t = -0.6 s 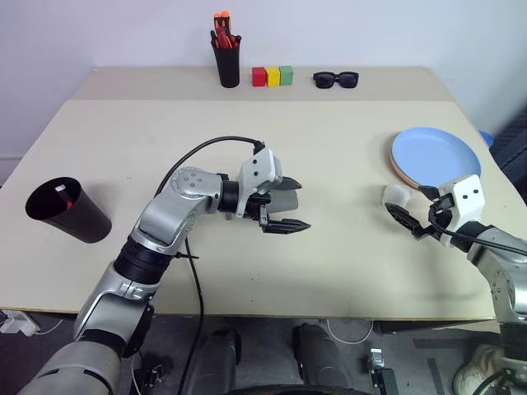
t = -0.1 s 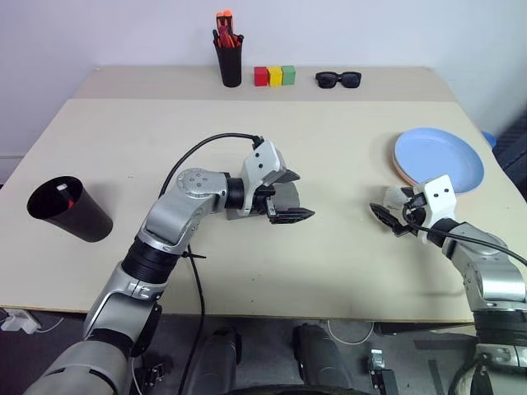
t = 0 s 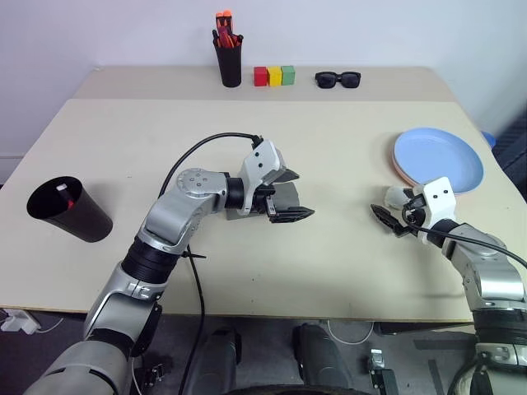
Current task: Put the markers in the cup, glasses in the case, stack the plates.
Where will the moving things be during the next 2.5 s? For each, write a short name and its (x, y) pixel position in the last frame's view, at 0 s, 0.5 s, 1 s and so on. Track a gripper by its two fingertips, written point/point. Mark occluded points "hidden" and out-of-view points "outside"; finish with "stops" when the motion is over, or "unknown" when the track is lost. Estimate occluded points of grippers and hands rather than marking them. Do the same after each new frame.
crumpled white tissue: (397, 197) (411, 172) (426, 148) (426, 149) (421, 159) (418, 165)
left gripper: (300, 176)/(315, 211) (308, 166)/(325, 201) (315, 156)/(336, 191) (292, 158)/(315, 191) (249, 166)/(275, 197) (206, 186)/(235, 216)
right gripper: (403, 190)/(371, 204) (418, 168)/(393, 177) (433, 146)/(415, 150) (431, 155)/(411, 162) (423, 178)/(397, 192) (413, 220)/(385, 239)

